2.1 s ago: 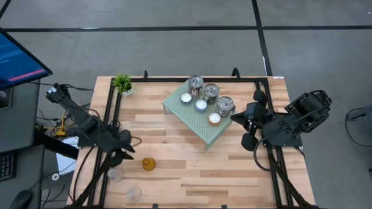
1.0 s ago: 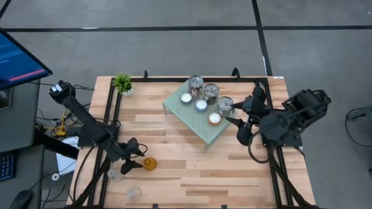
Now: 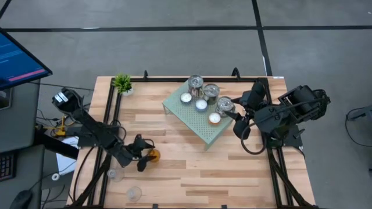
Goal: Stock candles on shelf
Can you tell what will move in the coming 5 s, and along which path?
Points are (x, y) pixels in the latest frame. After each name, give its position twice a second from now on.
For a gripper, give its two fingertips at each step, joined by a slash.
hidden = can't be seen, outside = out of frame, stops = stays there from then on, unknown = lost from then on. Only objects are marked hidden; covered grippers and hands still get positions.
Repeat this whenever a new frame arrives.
amber glass candle holder: (153, 156) (156, 147) (161, 128) (167, 103) (172, 100) (172, 101) (174, 101) stops
robot's left gripper: (155, 149)/(157, 159) (158, 144)/(160, 148) (163, 119)/(165, 122) (173, 95)/(176, 99) (175, 92)/(177, 96) (175, 92)/(177, 96) (176, 91)/(178, 96) (179, 91)/(182, 96) (179, 90)/(184, 98) (157, 104)/(160, 115) (135, 149)/(135, 159)

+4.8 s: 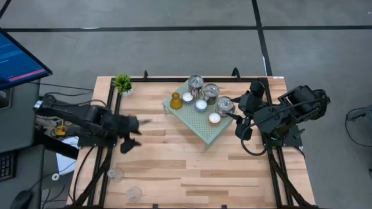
clear glass candle holder: (116, 174) (116, 174) (116, 174) (116, 174) (116, 174) (116, 174) (116, 174) (117, 173) (124, 168) (135, 160) (149, 152)
robot's left gripper: (143, 134)/(144, 144) (127, 160)/(131, 168) (120, 167)/(125, 175) (110, 169)/(115, 177) (109, 169)/(114, 178) (110, 169)/(115, 178) (109, 172)/(113, 181) (109, 174)/(112, 180) (113, 173)/(116, 177) (133, 163)/(138, 165) (146, 154)/(152, 154)
robot's right gripper: (226, 113)/(230, 101) (225, 114)/(229, 102) (224, 120)/(227, 107) (223, 122)/(225, 110) (223, 122)/(225, 110) (223, 123)/(225, 110) (223, 123)/(225, 110) (223, 124)/(225, 111) (223, 125)/(225, 112) (220, 126)/(221, 113) (215, 127)/(217, 115)

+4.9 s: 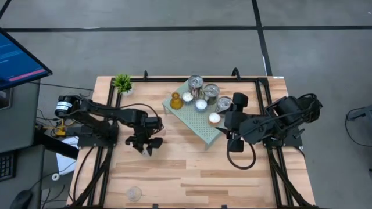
clear glass candle holder: (148, 153) (156, 152) (161, 152) (161, 152) hidden hidden hidden hidden hidden hidden hidden
robot's left gripper: (145, 155)/(151, 156) (153, 151)/(160, 151) (155, 137)/(162, 135) (141, 113)/(140, 110) (136, 108)/(134, 106) stops
robot's right gripper: (216, 127)/(218, 114) (212, 126)/(214, 113) (188, 132)/(190, 116) (159, 149)/(159, 134) (154, 157)/(153, 144) (158, 155)/(158, 143) (157, 154)/(156, 142) (157, 156)/(156, 145) (157, 154)/(156, 147) (156, 153)/(156, 147) (158, 139)/(158, 133)

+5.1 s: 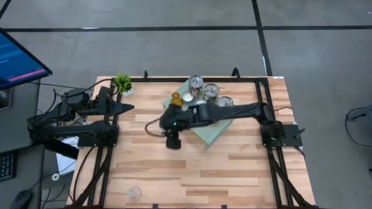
clear glass candle holder: (134, 194) (134, 194) (134, 194) (134, 194) (134, 194) (134, 194) (134, 194) (134, 194) (135, 194) (140, 193) (151, 192)
robot's left gripper: (137, 106)/(134, 106) (137, 106)/(134, 105) (137, 106)/(134, 105) (137, 106)/(134, 105) (137, 105)/(134, 105) (137, 106)/(134, 107) (135, 137)/(134, 139) (113, 165)/(114, 171) (115, 199)/(115, 199) (143, 192)/(143, 192) (158, 168)/(158, 168)
robot's right gripper: (162, 133)/(162, 127) (180, 117)/(182, 111) (182, 113)/(184, 107) (183, 113)/(184, 107) (184, 110)/(186, 104) (184, 111)/(186, 103) (181, 104)/(184, 92) (190, 105)/(193, 92) (191, 106)/(193, 93) (197, 108)/(198, 94) (206, 108)/(207, 94)

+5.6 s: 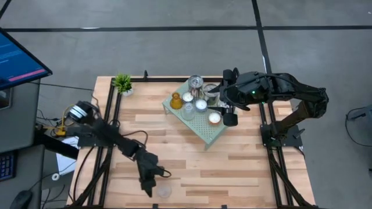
clear glass candle holder: (164, 190) (180, 186) (195, 181) (195, 181) (195, 181) (195, 181) (195, 180) (192, 176) (189, 169) (194, 151) (199, 134)
robot's left gripper: (149, 199)/(149, 199) (168, 193)/(168, 193) (192, 166)/(192, 166) (159, 147)/(159, 147) (103, 100)/(103, 100) (92, 89)/(92, 90) (96, 91)/(96, 91) (99, 93)/(99, 93) (99, 94)/(98, 94) (99, 94)/(99, 94) (111, 100)/(111, 100)
robot's right gripper: (208, 108)/(208, 93) (210, 109)/(210, 94) (220, 110)/(220, 96) (237, 125)/(240, 112) (215, 168)/(216, 156) (205, 185)/(204, 174) (194, 184)/(194, 173) (191, 180)/(190, 173) (185, 176)/(184, 172) (194, 140)/(196, 137) (199, 123)/(202, 120)

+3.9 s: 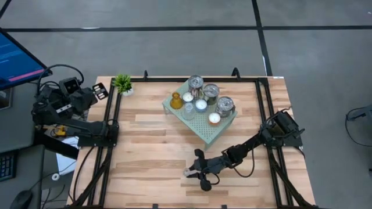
clear glass candle holder: (188, 172) (193, 155) (198, 137) (201, 127) stops
robot's left gripper: (99, 94)/(98, 94) (99, 94)/(98, 94) (110, 99)/(109, 99) (114, 101)/(114, 101) (114, 101)/(114, 101) (114, 101)/(114, 101) (114, 101)/(114, 101) (117, 97)/(116, 97) (108, 98)/(108, 98) (124, 110)/(124, 110) (141, 114)/(140, 114)
robot's right gripper: (187, 177)/(186, 173) (189, 150)/(190, 146) (200, 123)/(202, 120) (197, 128)/(199, 126) (197, 125)/(199, 122) (196, 124)/(201, 119) (195, 125)/(202, 117) (208, 116)/(216, 107) (253, 106)/(252, 96) (252, 113)/(252, 113) (243, 133)/(243, 133)

